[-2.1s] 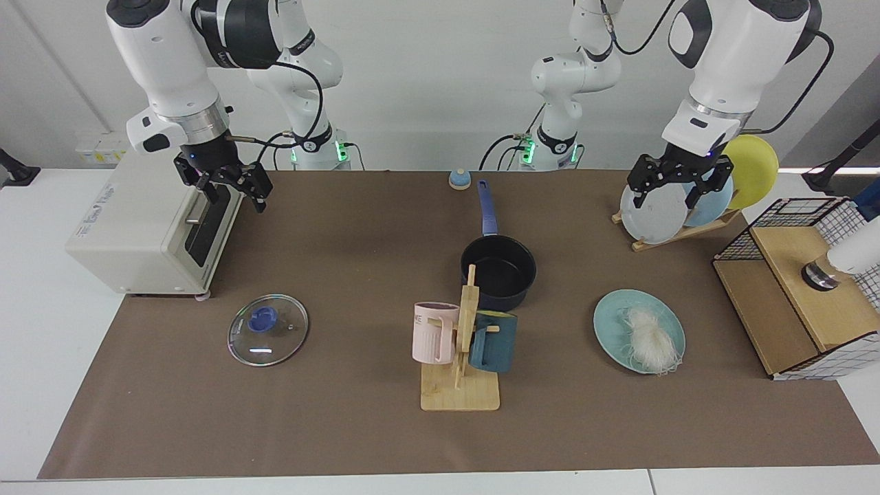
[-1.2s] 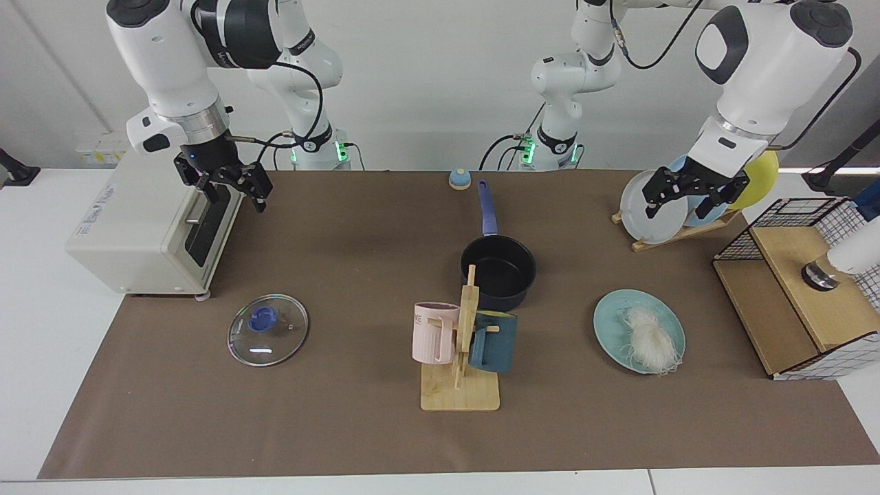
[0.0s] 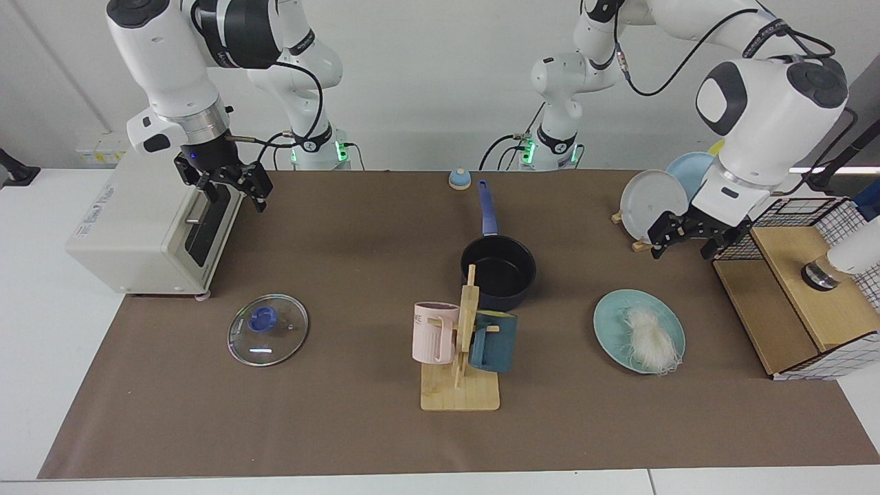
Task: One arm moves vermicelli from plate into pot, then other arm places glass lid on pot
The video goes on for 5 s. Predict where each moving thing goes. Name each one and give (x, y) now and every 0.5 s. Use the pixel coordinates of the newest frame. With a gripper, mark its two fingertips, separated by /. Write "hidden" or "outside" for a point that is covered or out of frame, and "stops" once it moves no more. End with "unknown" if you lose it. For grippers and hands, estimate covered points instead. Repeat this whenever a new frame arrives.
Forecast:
white vermicelli bundle: (650, 340) (650, 340) (651, 341) (654, 345) (661, 346) (659, 318) (614, 272) (529, 245) (504, 259) (498, 270) (494, 270)
robot's left gripper: (656, 256)/(702, 256) (651, 303)/(694, 303) (638, 326)/(677, 326) (625, 338)/(662, 338) (634, 341)/(649, 341) (650, 318)/(668, 319) (583, 258)/(600, 257) (503, 236)/(519, 233) (485, 257)/(499, 254) (480, 264)/(500, 259) (506, 244)/(544, 235)
robot's right gripper: (218, 203)/(262, 210) (222, 200)/(266, 207) (223, 201)/(270, 205) (235, 202)/(282, 203) (237, 202)/(284, 202) (235, 204)/(283, 204) (233, 215)/(280, 215) (226, 270)/(274, 270) (226, 327)/(271, 326) (245, 333)/(286, 331) (242, 330)/(284, 327)

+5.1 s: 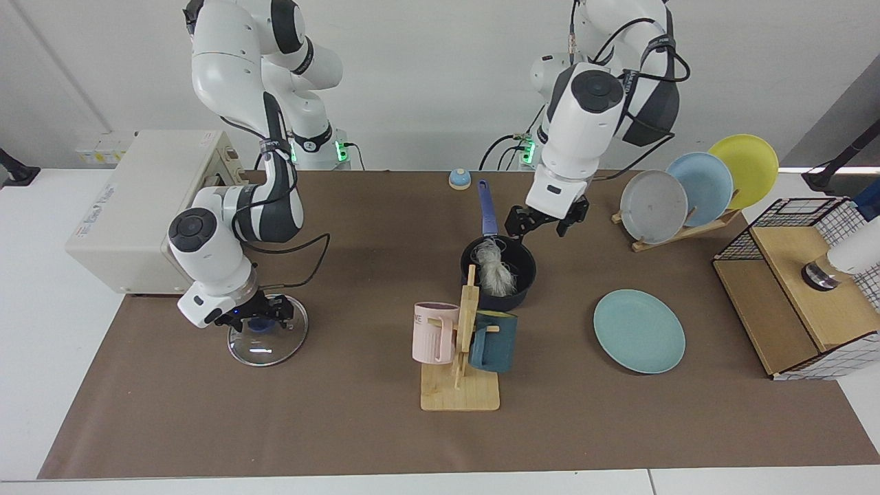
glass lid with blue knob: (268, 330) (268, 330) (265, 327) (272, 302) (353, 247) (441, 235) (484, 255) (498, 264) stops
robot's left gripper: (517, 243)/(557, 235) (586, 245)/(627, 240) (651, 233)/(695, 230) (660, 215)/(706, 213) (652, 215)/(698, 213) stops
robot's right gripper: (243, 329)/(284, 326) (244, 328)/(284, 324) (250, 327)/(276, 325) (254, 303)/(282, 300) (341, 238)/(370, 237) (432, 229)/(459, 231) (468, 252)/(494, 255) (489, 259)/(514, 259) (490, 261)/(515, 262) (487, 261)/(512, 261) (482, 256)/(522, 257)

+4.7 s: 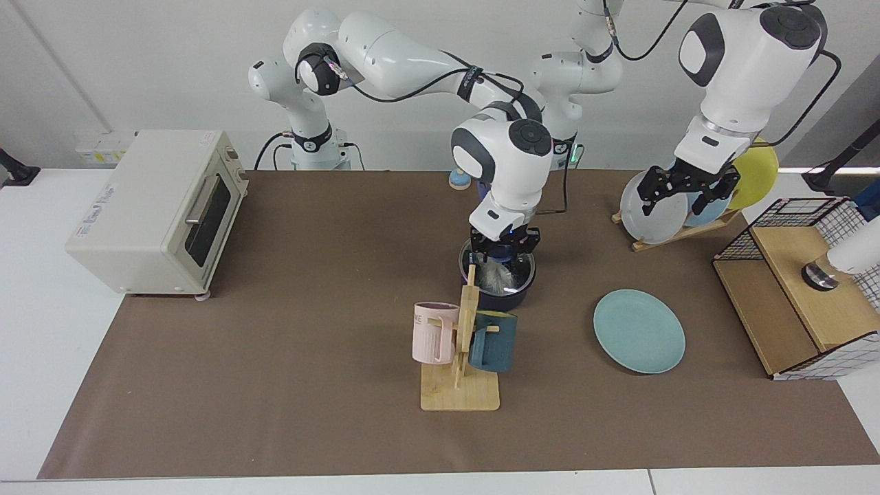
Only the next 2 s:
robot's right gripper: (487, 261)/(511, 262) (482, 253)/(522, 254) (385, 236)/(432, 238) (255, 258)/(302, 261) (219, 258)/(265, 261)

